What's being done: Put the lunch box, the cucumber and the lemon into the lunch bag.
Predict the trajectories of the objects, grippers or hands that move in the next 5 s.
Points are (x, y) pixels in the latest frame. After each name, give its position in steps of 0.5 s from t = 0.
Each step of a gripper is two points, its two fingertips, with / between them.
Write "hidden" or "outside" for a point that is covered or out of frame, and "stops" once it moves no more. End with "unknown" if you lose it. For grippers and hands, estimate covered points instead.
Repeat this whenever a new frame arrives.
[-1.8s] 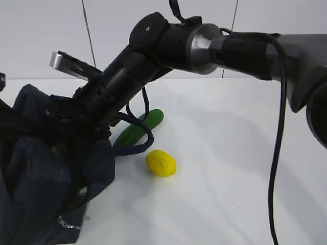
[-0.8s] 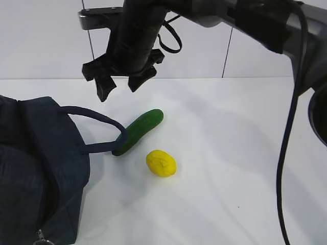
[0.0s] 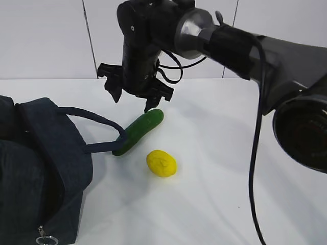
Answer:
robot's right gripper: (122, 98)/(147, 106) (128, 109)/(151, 119) (129, 116)/(151, 128) (125, 118)/(147, 130) (128, 116)/(149, 128) (130, 117)/(150, 129) (132, 116)/(153, 127) (133, 116)/(154, 126) (134, 116)/(154, 127) (134, 117)/(154, 128) (132, 122)/(152, 133)

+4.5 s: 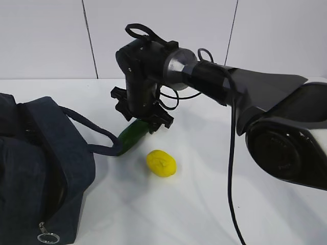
green cucumber: (138, 132) (138, 132) (139, 133) (140, 134) (143, 133) (121, 106) (99, 78) (71, 34) (73, 31) (81, 43) (77, 44)
robot's right gripper: (134, 118)/(154, 128) (132, 122)/(152, 133) (132, 126)/(150, 136) (133, 128)/(147, 136) (136, 129)/(149, 135) (130, 85)/(146, 85) (99, 80)/(115, 77) (69, 34)/(90, 35) (71, 30)/(91, 31) (78, 32)/(97, 31) (87, 63)/(107, 62)

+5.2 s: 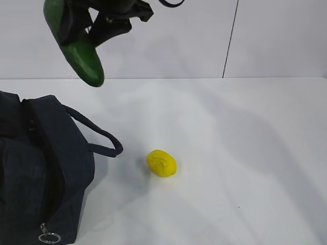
navy lunch bag: (38, 169) (38, 169) (41, 167) (44, 165) (46, 164) stops
green cucumber: (73, 41) (82, 57) (72, 81) (62, 104) (67, 124) (72, 136) (69, 136) (67, 145) (69, 160) (70, 164) (70, 166)
robot's left gripper: (11, 130)/(11, 130) (11, 130)/(11, 130) (16, 126)/(16, 126) (22, 122)/(22, 122) (25, 118)/(25, 118) stops
robot's right gripper: (71, 40)/(93, 43) (79, 56)/(102, 59) (68, 77)/(92, 82) (53, 91)/(78, 98) (63, 116)/(86, 121) (64, 129)/(86, 133) (60, 125)/(81, 129) (57, 133)/(78, 135) (52, 133)/(82, 136) (65, 95)/(93, 92) (118, 64)/(141, 52)

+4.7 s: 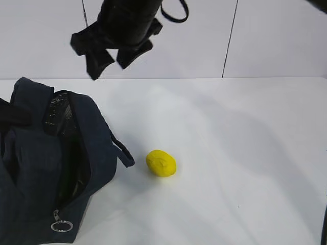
yellow lemon: (161, 163) (161, 163) (161, 163) (161, 163) (162, 163) (162, 161) (163, 160) (164, 158) (165, 155) (166, 156) (166, 159)
robot's right gripper: (95, 75)/(120, 66) (122, 79)/(144, 66) (151, 109)/(170, 91) (176, 154)/(186, 132) (159, 162)/(170, 140) (152, 175)/(164, 154) (155, 173)/(167, 153) (160, 168)/(170, 149) (161, 164)/(171, 143) (165, 155)/(174, 135) (163, 159)/(173, 139)

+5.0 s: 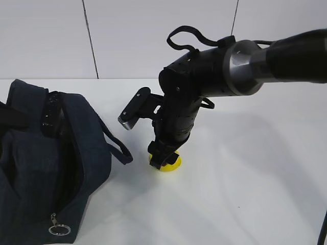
yellow lemon: (166, 159) (167, 159) (165, 159) (163, 157) (156, 127) (126, 88) (79, 98) (58, 114) (63, 118) hidden hidden
robot's right gripper: (163, 159)/(173, 139) (161, 163)/(171, 143) (163, 171)/(173, 151) (164, 168)/(171, 154) (159, 134)/(168, 120) (125, 93)/(141, 86) (73, 93)/(94, 94) (50, 106)/(73, 108) (61, 120)/(82, 117) (56, 124)/(87, 118) (69, 115)/(98, 110)

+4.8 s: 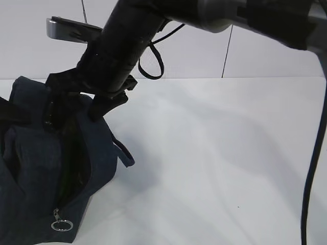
navy lunch bag: (48, 162) (50, 162) (51, 161) (53, 161) (53, 161) (54, 161) (56, 160) (68, 153) (90, 144) (109, 138) (119, 137)
green cucumber: (70, 166) (71, 166) (72, 166) (73, 165) (73, 165) (74, 165) (77, 164) (89, 154) (108, 144) (124, 135) (135, 132)
robot's left gripper: (25, 116)/(25, 116) (26, 116)/(26, 116) (28, 114)/(28, 114) (28, 113)/(28, 113) (28, 113)/(28, 113) (28, 113)/(28, 113) (28, 113)/(28, 113) (25, 109)/(25, 109) (41, 106)/(41, 106) (79, 103)/(79, 103) (79, 102)/(79, 102)
robot's right gripper: (63, 121)/(93, 116) (85, 85)/(111, 90) (87, 80)/(111, 88) (100, 110)/(121, 115) (99, 115)/(118, 121) (100, 124)/(114, 127) (112, 128)/(112, 128) (129, 117)/(129, 116) (139, 100)/(139, 100) (142, 102)/(143, 102) (156, 99)/(156, 99)

